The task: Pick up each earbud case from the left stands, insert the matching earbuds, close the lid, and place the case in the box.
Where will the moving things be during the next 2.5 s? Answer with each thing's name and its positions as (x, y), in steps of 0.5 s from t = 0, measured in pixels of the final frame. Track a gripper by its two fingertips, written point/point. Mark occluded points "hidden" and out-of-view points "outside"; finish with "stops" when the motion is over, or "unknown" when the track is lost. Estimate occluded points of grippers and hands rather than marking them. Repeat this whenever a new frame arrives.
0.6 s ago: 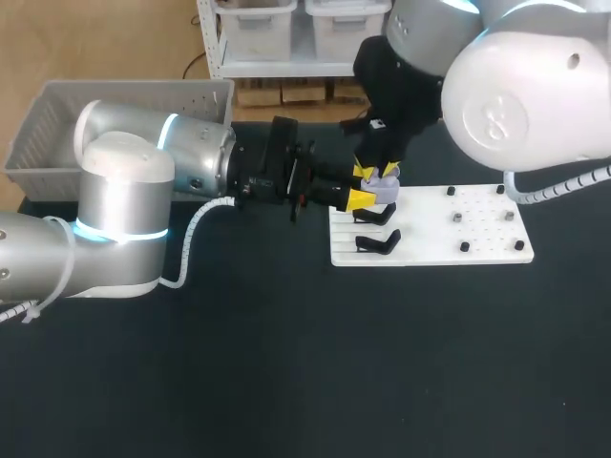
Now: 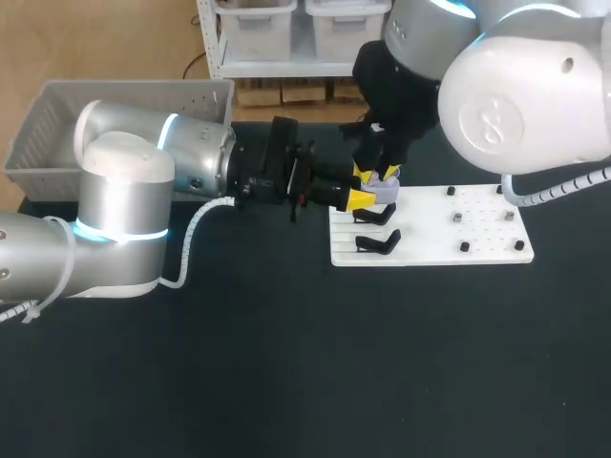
lavender earbud case: (380, 184) (380, 184) (380, 184) (380, 184) (380, 187) (356, 170)
robot's left gripper: (376, 185)/(374, 197) (376, 185)/(374, 197) (376, 185)/(374, 197) (376, 185)/(374, 197) (376, 185)/(374, 198) (362, 174)/(362, 185)
robot's right gripper: (367, 179)/(379, 177) (354, 139)/(407, 139) (386, 133)/(446, 141) (392, 158)/(453, 164) (389, 167)/(452, 172) (396, 123)/(458, 128)

